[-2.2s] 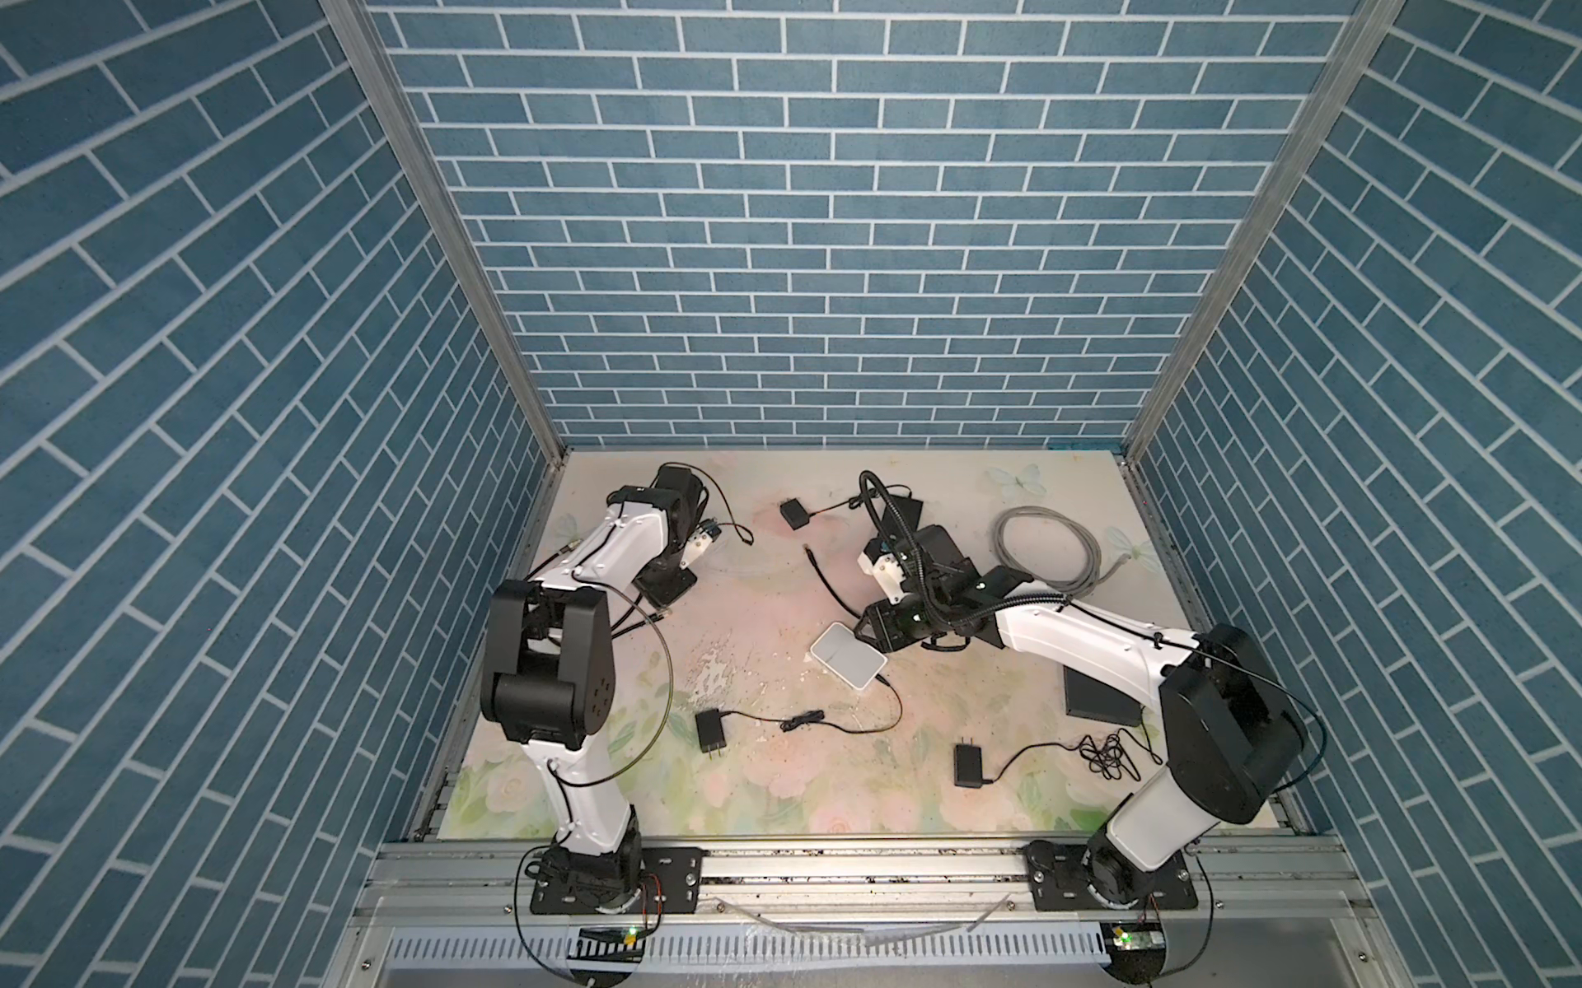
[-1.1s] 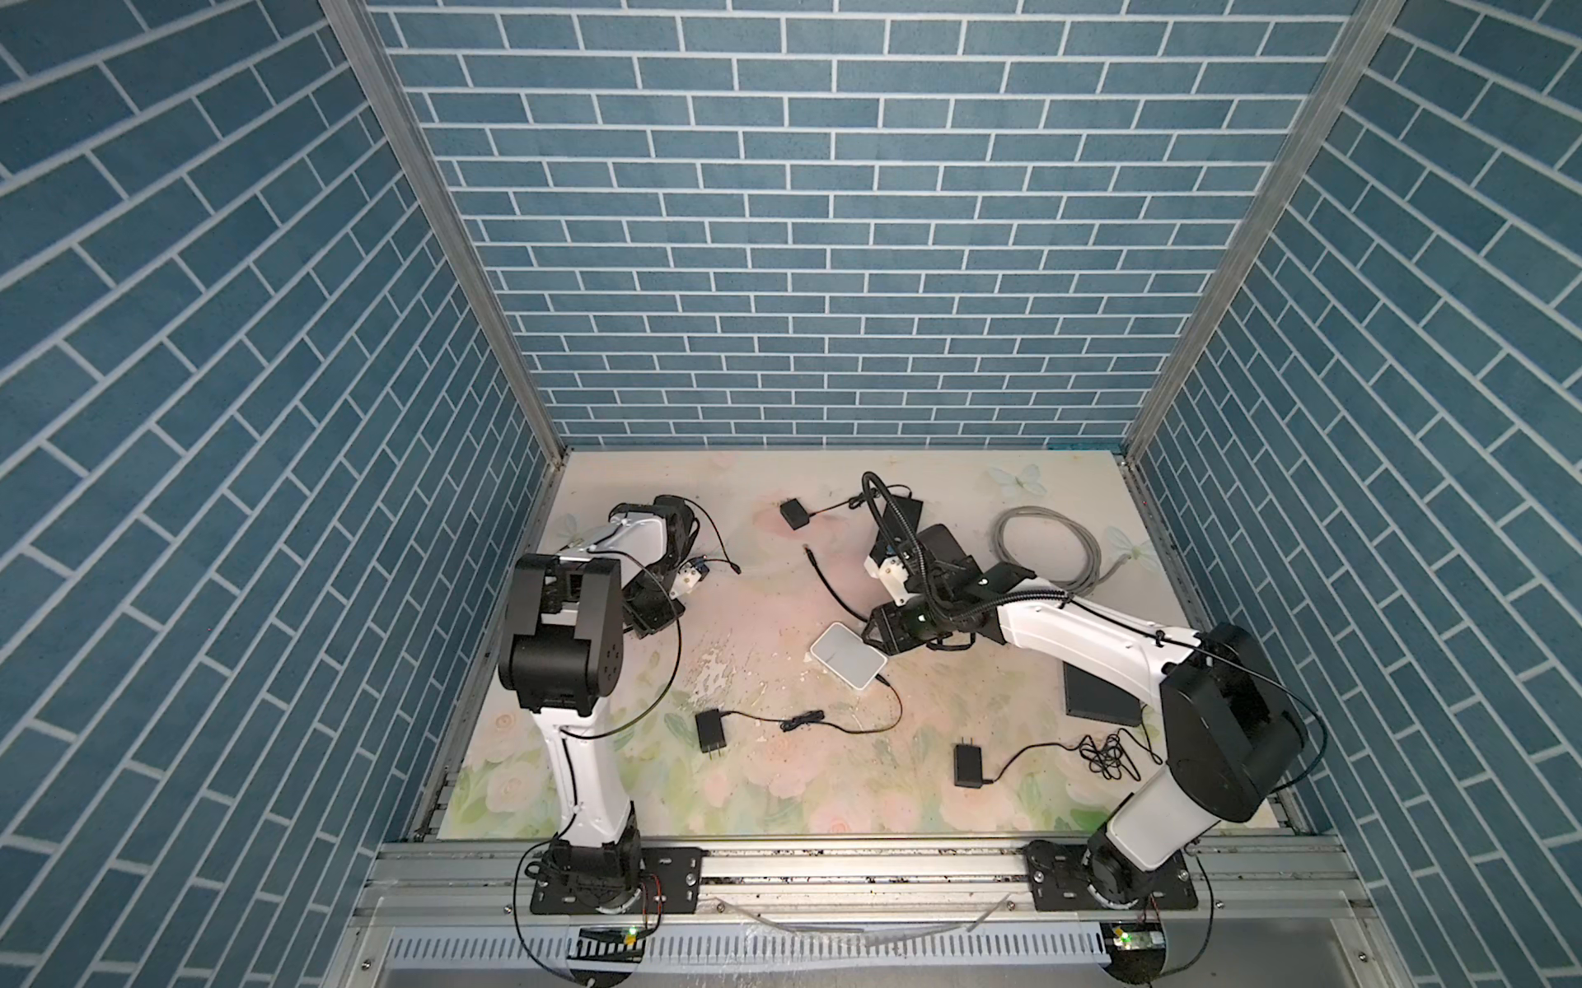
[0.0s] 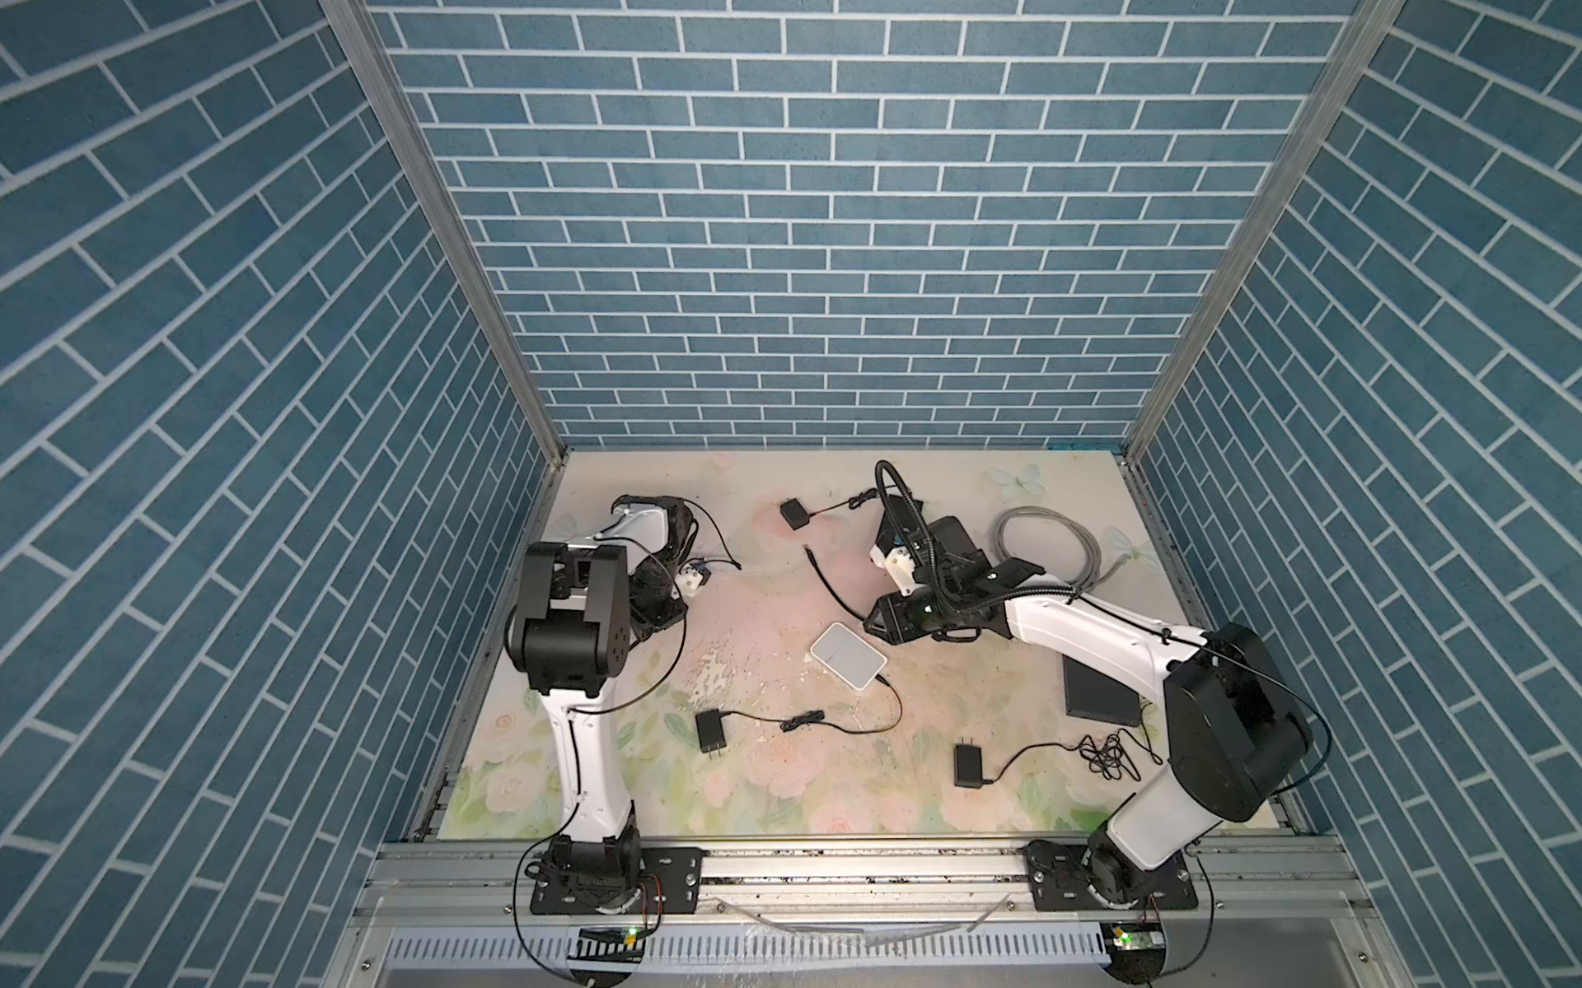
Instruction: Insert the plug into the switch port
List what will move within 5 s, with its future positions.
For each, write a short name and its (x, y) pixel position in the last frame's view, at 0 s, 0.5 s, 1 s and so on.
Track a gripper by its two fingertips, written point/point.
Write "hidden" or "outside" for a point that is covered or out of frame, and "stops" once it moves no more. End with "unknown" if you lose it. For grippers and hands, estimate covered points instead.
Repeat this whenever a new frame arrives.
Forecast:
black ethernet cable: (601, 595) (634, 601) (668, 607) (702, 613) (702, 613) (702, 613) (705, 610) (713, 603) stops
robot's left gripper: (644, 640)/(645, 640) (724, 616)/(724, 616) (778, 604)/(779, 605) (782, 605)/(782, 606) (782, 606)/(782, 607) (782, 606)/(782, 607) (770, 597)/(781, 612) (783, 605)/(797, 631) (792, 588)/(804, 609) (800, 593)/(804, 601) (800, 605)/(801, 607)
robot's right gripper: (867, 625)/(885, 620) (846, 605)/(862, 602) (812, 594)/(823, 595) (804, 593)/(817, 596) (793, 570)/(805, 573) (795, 573)/(798, 574) (799, 576)/(802, 577) (816, 580)/(818, 583) (819, 575)/(822, 579) (821, 575)/(823, 579) (829, 589)/(835, 600)

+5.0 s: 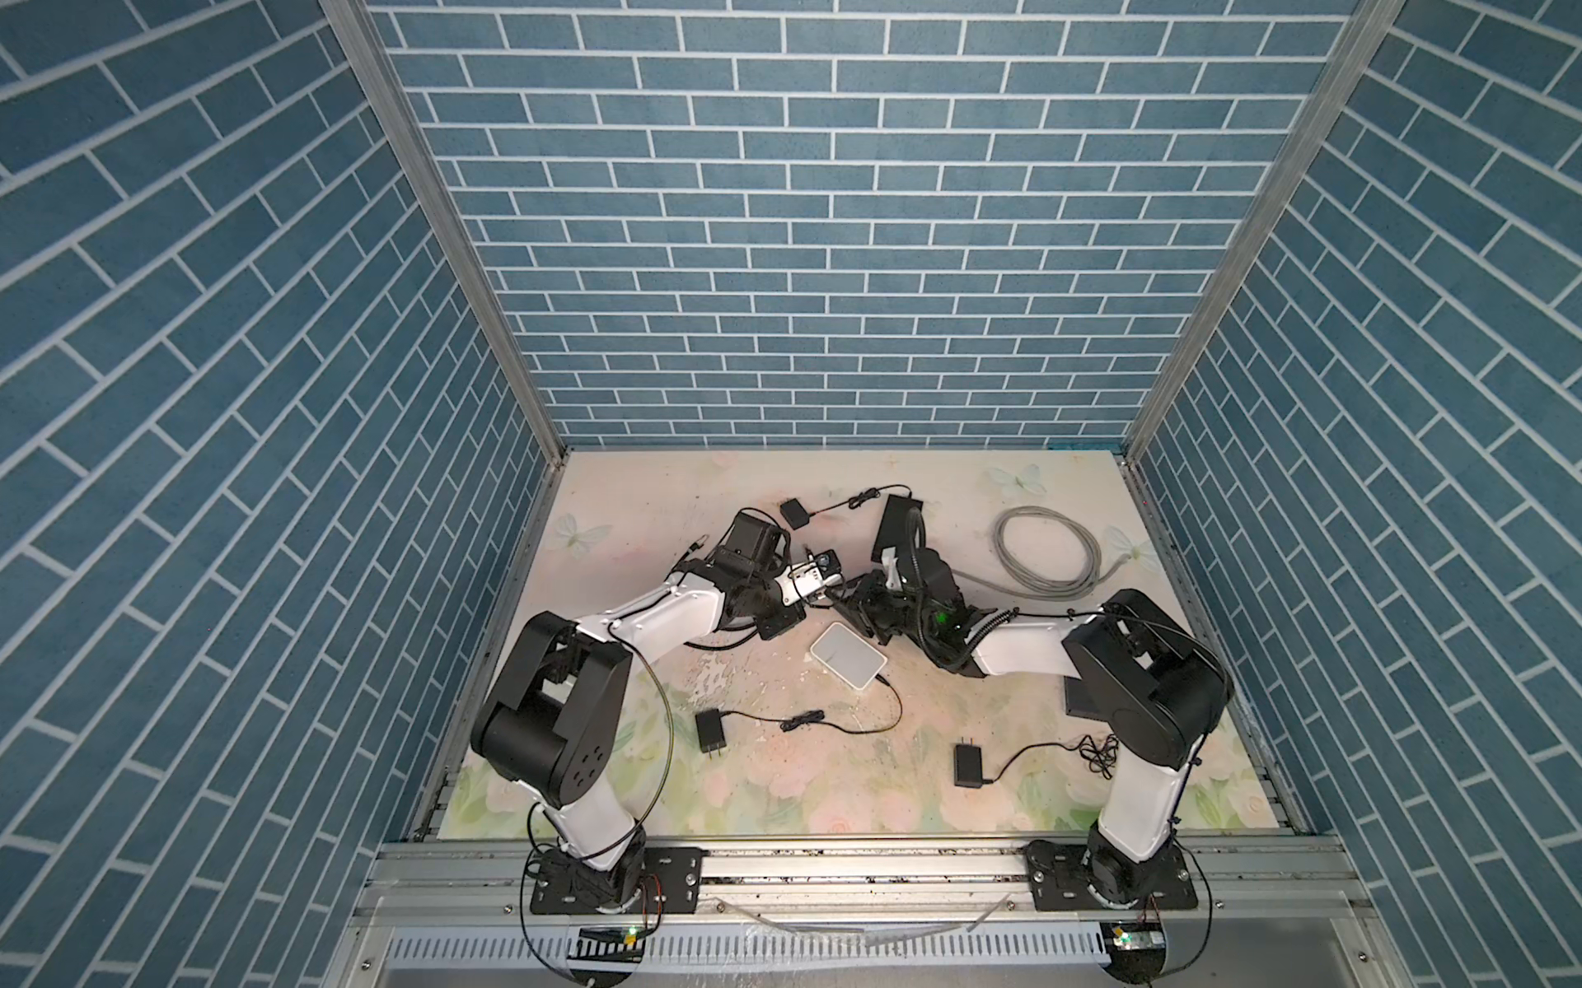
black ethernet cable: (724, 603) (724, 609) (724, 613) (724, 615) (724, 615) (724, 615) (724, 615) (724, 615) (724, 617) (724, 633) (732, 637)
robot's left gripper: (800, 605)/(801, 607) (799, 625)/(800, 628) (797, 622)/(797, 624) (796, 624)/(796, 627) (795, 624)/(796, 626) (799, 620)/(799, 623) (796, 606)/(802, 621) (808, 602)/(813, 614) (801, 622)/(803, 628) (796, 669)/(798, 675) (799, 669)/(801, 675)
robot's right gripper: (829, 589)/(835, 600) (825, 593)/(830, 600) (821, 600)/(823, 603) (819, 596)/(823, 602) (815, 598)/(819, 604) (812, 602)/(814, 605) (813, 600)/(815, 603) (813, 595)/(814, 598) (837, 604)/(842, 614) (867, 616)/(880, 624) (864, 632)/(878, 639)

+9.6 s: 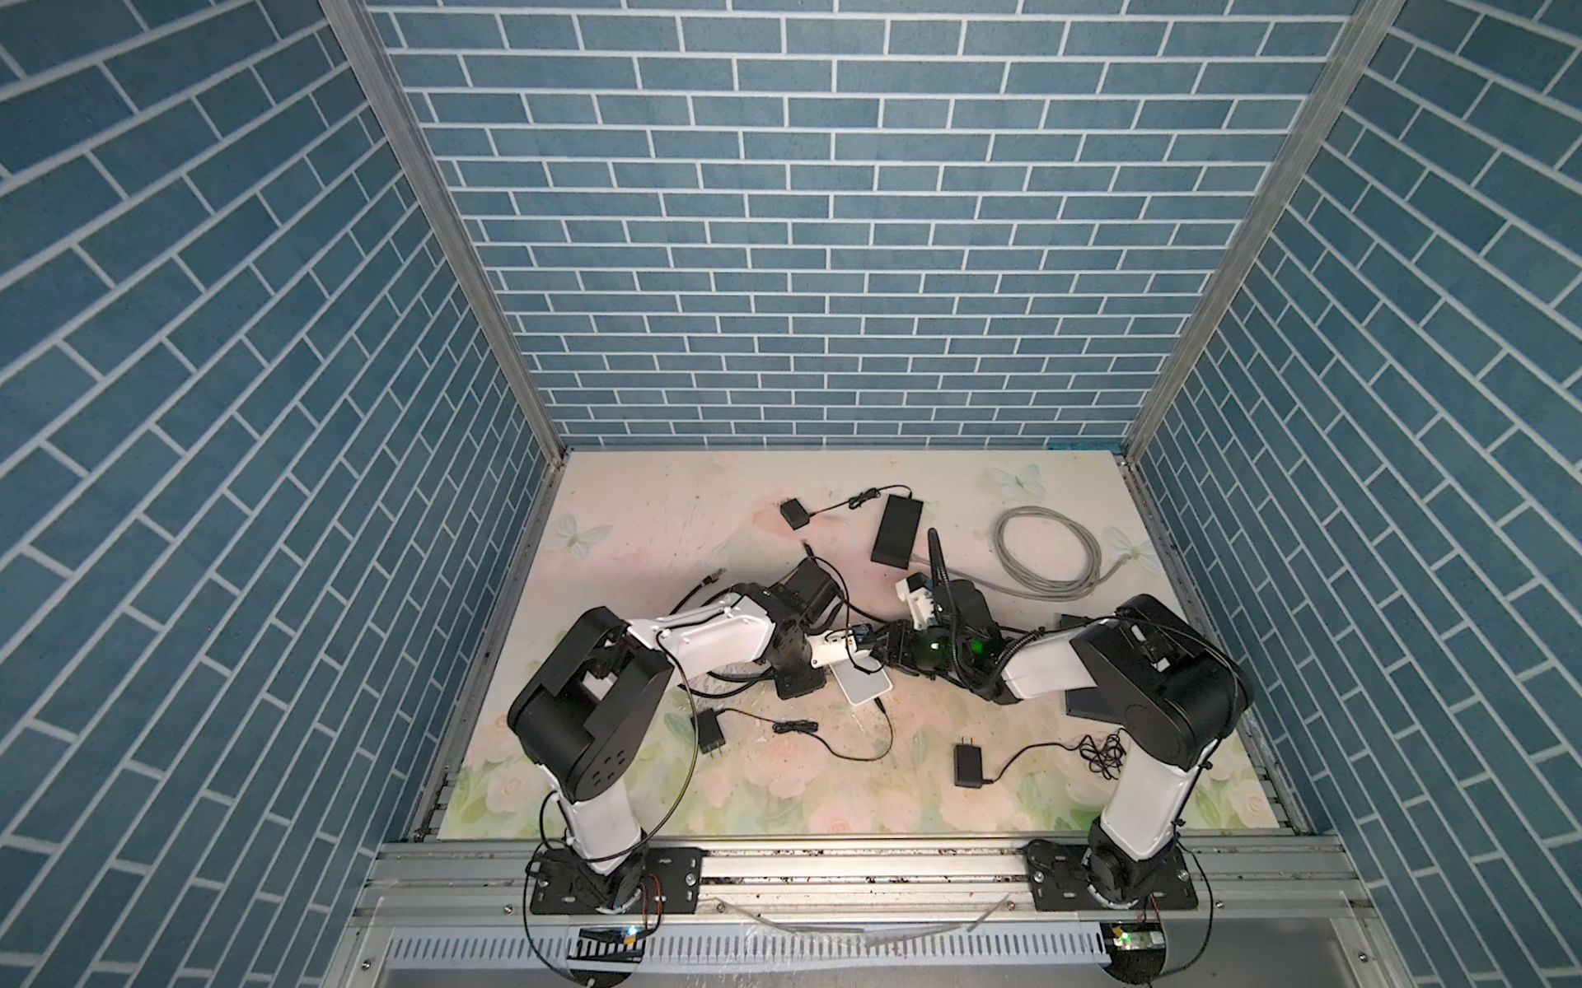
robot's left gripper: (812, 675)/(813, 681) (812, 671)/(814, 677) (813, 661)/(816, 667) (812, 661)/(814, 667) (812, 664)/(813, 670) (812, 667)/(814, 673) (809, 666)/(812, 672) (808, 658)/(812, 668) (804, 619)/(814, 646) (670, 549)/(727, 573) (619, 598)/(679, 601)
robot's right gripper: (857, 645)/(867, 649) (857, 643)/(869, 649) (857, 644)/(869, 650) (858, 645)/(869, 650) (858, 648)/(869, 652) (855, 649)/(866, 653) (848, 642)/(858, 646) (842, 641)/(854, 645) (875, 634)/(891, 640) (935, 614)/(988, 612) (1066, 609)/(1130, 620)

